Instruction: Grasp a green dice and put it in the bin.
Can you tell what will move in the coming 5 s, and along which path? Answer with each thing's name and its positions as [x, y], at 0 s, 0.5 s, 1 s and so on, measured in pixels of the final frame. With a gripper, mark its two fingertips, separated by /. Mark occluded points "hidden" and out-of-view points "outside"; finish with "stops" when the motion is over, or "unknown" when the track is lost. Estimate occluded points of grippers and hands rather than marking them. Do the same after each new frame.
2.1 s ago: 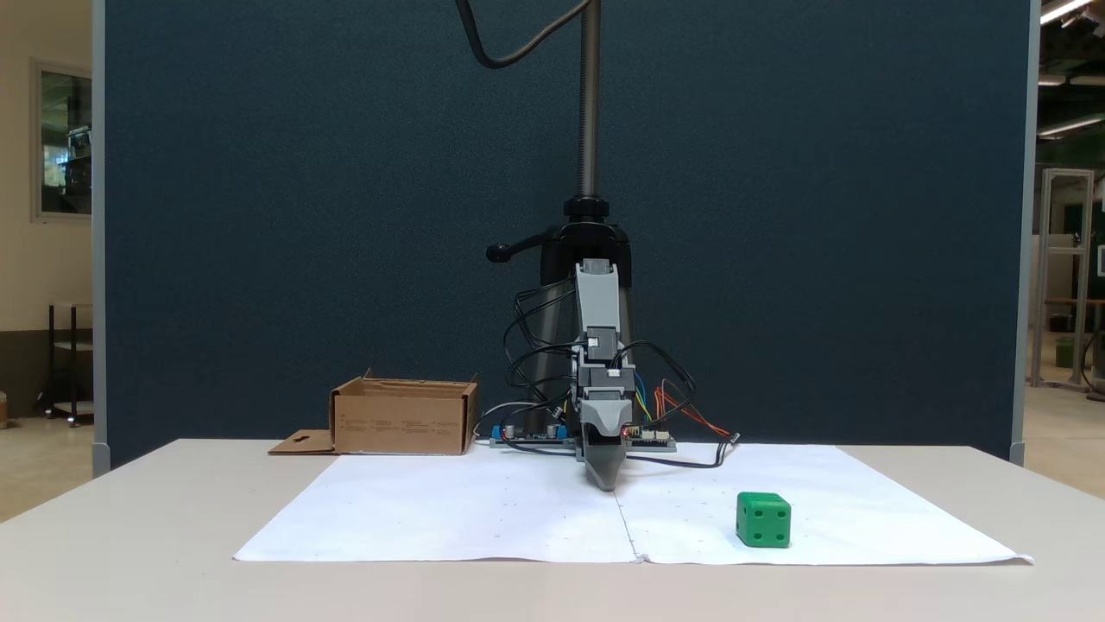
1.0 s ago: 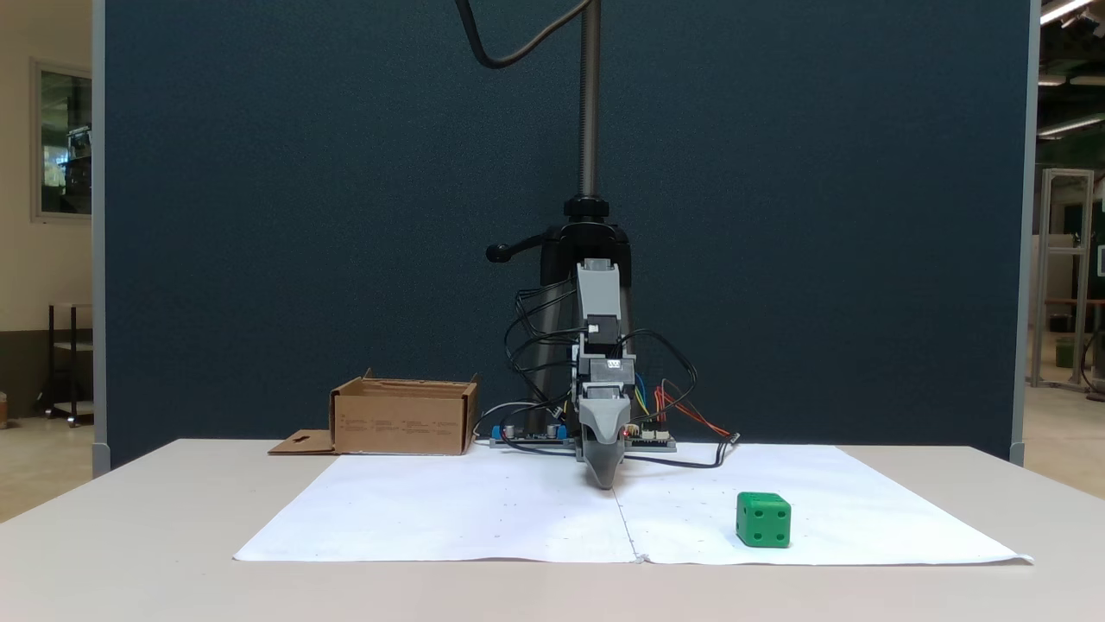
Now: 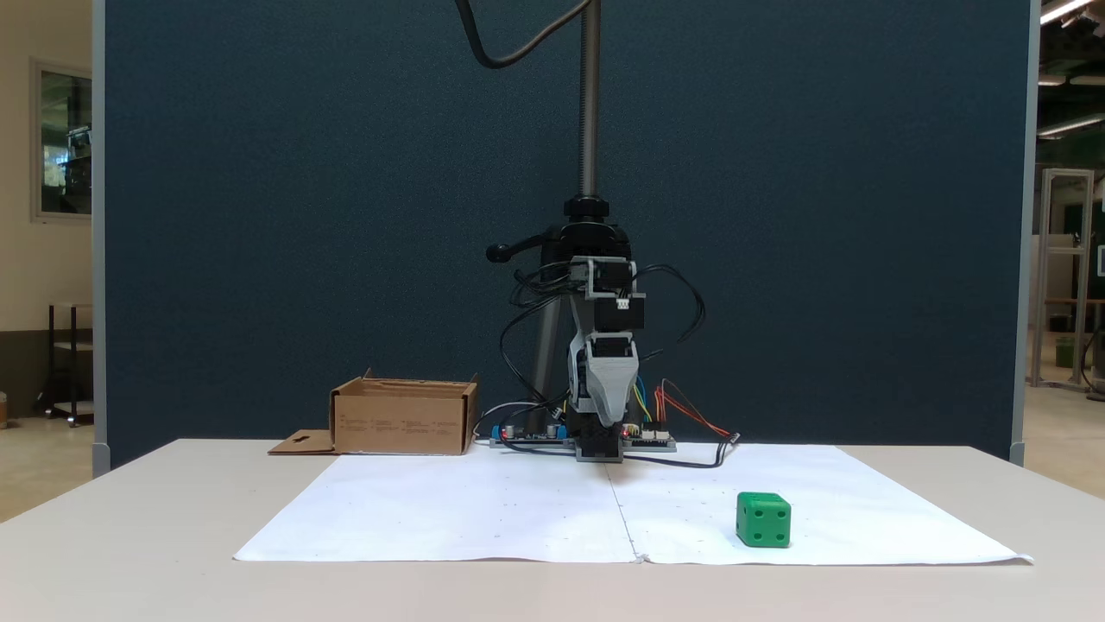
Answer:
gray robot gripper: [616, 420]/[608, 425] [613, 349]/[608, 363] [613, 314]/[610, 333] [620, 306]/[613, 328] [665, 320]/[650, 339] [711, 329]/[689, 347] [750, 349]/[722, 364] [754, 380]/[729, 389] [749, 403]/[729, 407] [754, 430]/[735, 429] [755, 453]/[738, 448]

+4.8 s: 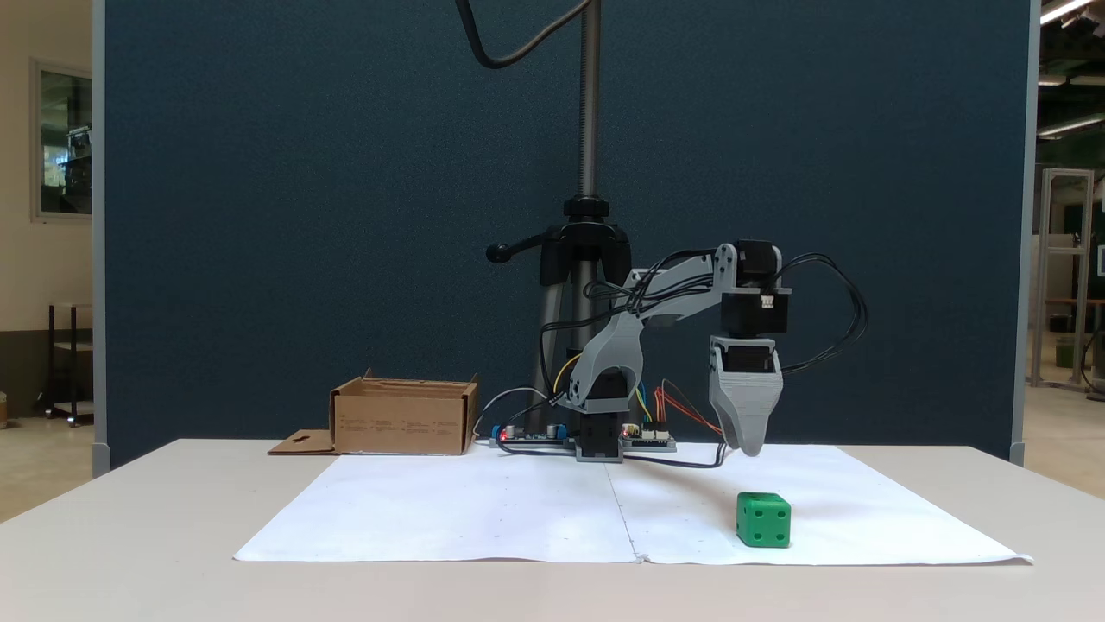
green dice: [763, 520] [763, 520] [763, 520] [763, 520] [763, 520] [763, 520] [762, 519] [750, 492] [722, 427] [660, 363] [518, 327]
gray robot gripper: [753, 454]/[735, 447] [758, 452]/[741, 450] [759, 460]/[743, 458] [768, 486]/[751, 480] [767, 504]/[750, 496] [766, 524]/[749, 514] [764, 537]/[750, 524] [751, 517]/[741, 505] [721, 449]/[715, 442] [655, 378]/[660, 379] [496, 339]/[530, 344]

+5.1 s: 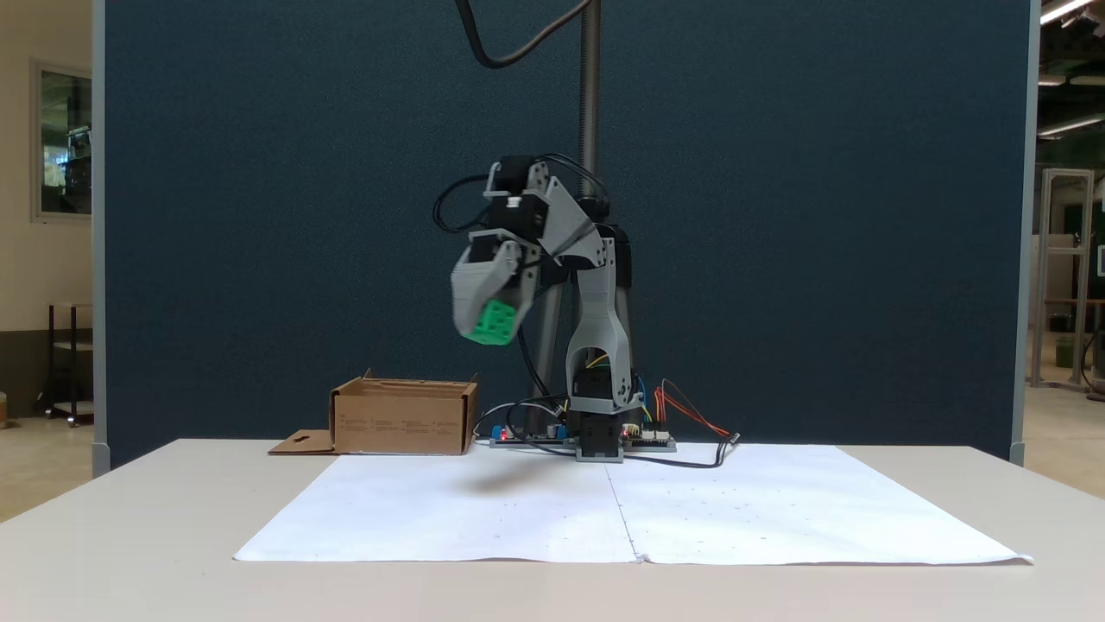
green dice: [492, 321] [421, 318] [423, 334] [425, 358] [426, 392] hidden hidden hidden hidden hidden hidden
gray robot gripper: [466, 333]/[506, 339] [394, 328]/[440, 335] [400, 344]/[442, 349] [402, 358]/[446, 362] [398, 369]/[451, 371] [383, 358]/[440, 365] [424, 304]/[471, 330] [500, 284]/[527, 316] [582, 275]/[586, 309] [612, 273]/[609, 323] [611, 294]/[608, 371]

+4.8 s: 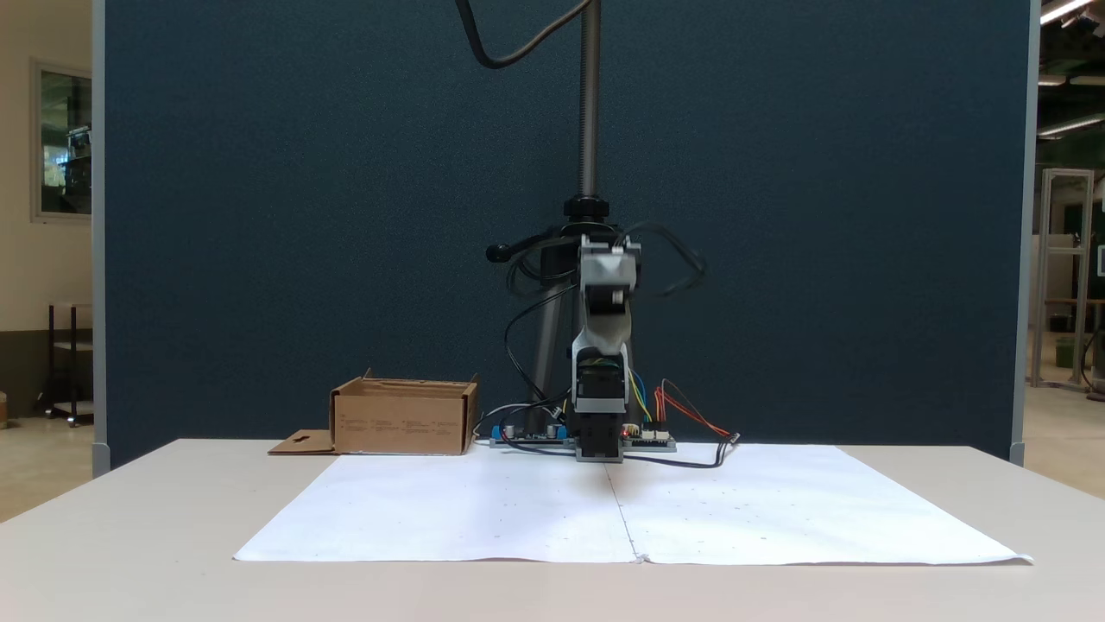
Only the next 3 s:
gray robot gripper: [610, 259]/[608, 335] [614, 347]/[608, 426] [619, 381]/[605, 451] [623, 323]/[603, 399] [622, 294]/[605, 367] [620, 278]/[609, 345] [618, 264]/[611, 327]

